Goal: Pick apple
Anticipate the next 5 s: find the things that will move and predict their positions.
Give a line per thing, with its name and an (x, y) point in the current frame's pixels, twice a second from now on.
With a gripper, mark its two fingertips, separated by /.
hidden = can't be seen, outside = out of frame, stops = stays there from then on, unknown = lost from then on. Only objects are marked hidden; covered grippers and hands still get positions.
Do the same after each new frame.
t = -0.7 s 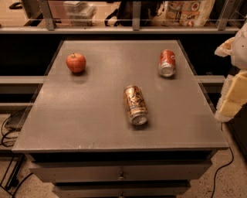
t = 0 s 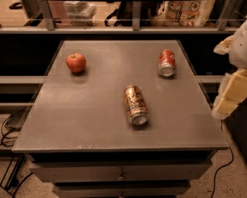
robot gripper: (217, 115)/(215, 51) (198, 107)/(199, 45) (180, 98)/(183, 40) (166, 94)/(171, 40) (152, 90)/(160, 39) (128, 81)/(135, 35) (104, 71)/(110, 30) (92, 69)/(98, 31) (89, 71)/(98, 33) (82, 73)/(93, 38) (75, 74)/(86, 44)

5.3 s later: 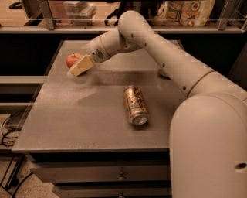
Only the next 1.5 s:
red apple: (76, 63) (73, 64) (74, 61) (77, 55)
robot gripper: (70, 75)/(81, 48) (64, 73)/(71, 55) (66, 67)/(72, 52) (69, 61)/(75, 46)

